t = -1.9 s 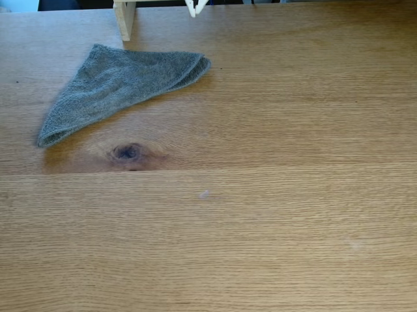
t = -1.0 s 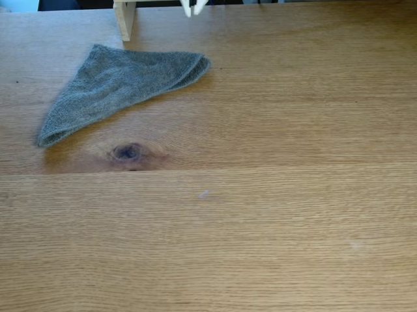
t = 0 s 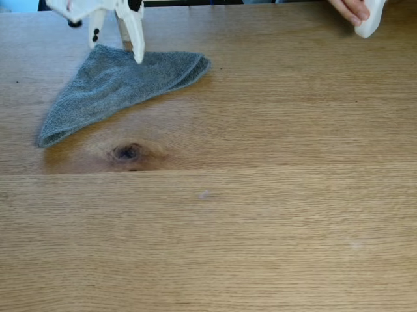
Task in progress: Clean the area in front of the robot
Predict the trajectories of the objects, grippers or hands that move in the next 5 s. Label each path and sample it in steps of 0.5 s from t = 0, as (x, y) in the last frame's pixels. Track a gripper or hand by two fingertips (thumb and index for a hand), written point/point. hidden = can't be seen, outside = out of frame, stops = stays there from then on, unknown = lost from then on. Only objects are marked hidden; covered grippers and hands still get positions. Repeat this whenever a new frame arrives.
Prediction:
grey folded cloth: (115, 88) (115, 88) (112, 92) (108, 97) (211, 102) (282, 131) (266, 175) (203, 197) (158, 201) (287, 191) (301, 196)
white robot gripper: (93, 49)/(139, 63) (104, 67)/(155, 78) (101, 70)/(139, 78) (94, 70)/(116, 75) (191, 67)/(211, 60) (261, 96)/(278, 79) (250, 137)/(270, 124) (192, 158)/(213, 153) (150, 166)/(170, 166) (270, 162)/(289, 147) (275, 175)/(287, 151)
human hand: (373, 5)/(366, 18) (367, 23)/(358, 40) outside outside outside outside outside outside outside outside outside

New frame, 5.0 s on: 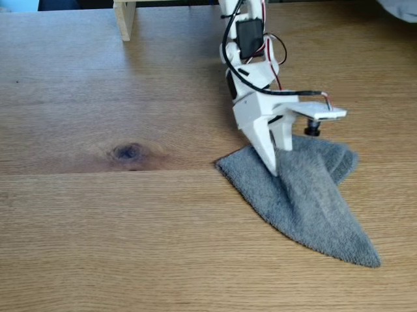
grey folded cloth: (301, 196) (186, 224) (225, 194) (309, 198) (205, 215) (127, 165) (73, 69) (76, 60) (100, 84) stops
white robot gripper: (275, 175)/(287, 151) (171, 194)/(195, 184) (221, 164)/(242, 155) (283, 179)/(300, 157) (185, 187)/(207, 175) (103, 131)/(126, 133) (43, 34)/(60, 45) (48, 27)/(66, 38) (91, 30)/(145, 36) (137, 21)/(171, 24) (184, 13)/(196, 11)
human hand: outside (416, 42)/(416, 58) outside outside (416, 52)/(415, 72) outside outside outside outside outside outside

